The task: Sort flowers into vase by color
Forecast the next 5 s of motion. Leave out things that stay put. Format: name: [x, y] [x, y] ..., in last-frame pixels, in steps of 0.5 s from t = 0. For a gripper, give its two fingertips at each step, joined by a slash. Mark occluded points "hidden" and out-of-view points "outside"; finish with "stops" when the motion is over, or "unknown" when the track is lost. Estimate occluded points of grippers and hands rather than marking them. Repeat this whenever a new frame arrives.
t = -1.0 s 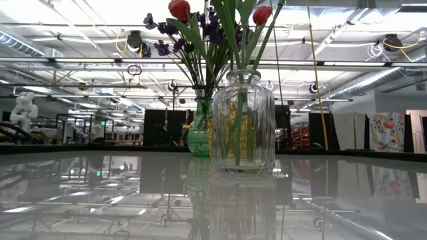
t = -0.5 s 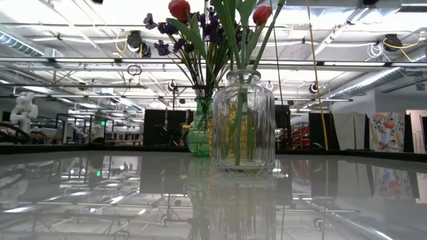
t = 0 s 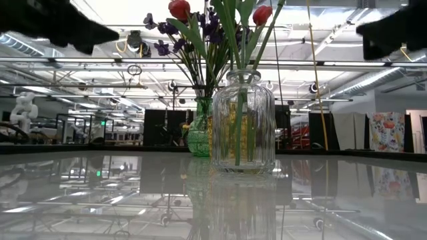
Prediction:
robot's left gripper: [118, 33]/[117, 33] [115, 55]/[115, 55] [112, 51]/[112, 51] [106, 47]/[106, 46] [106, 55]/[106, 55] stops
robot's right gripper: [358, 27]/[357, 27] [350, 54]/[350, 54] [349, 54]/[349, 54] [350, 56]/[350, 56] [351, 53]/[351, 53] [354, 53]/[354, 53] [353, 54]/[353, 54] [345, 59]/[345, 59] [350, 52]/[350, 52] stops

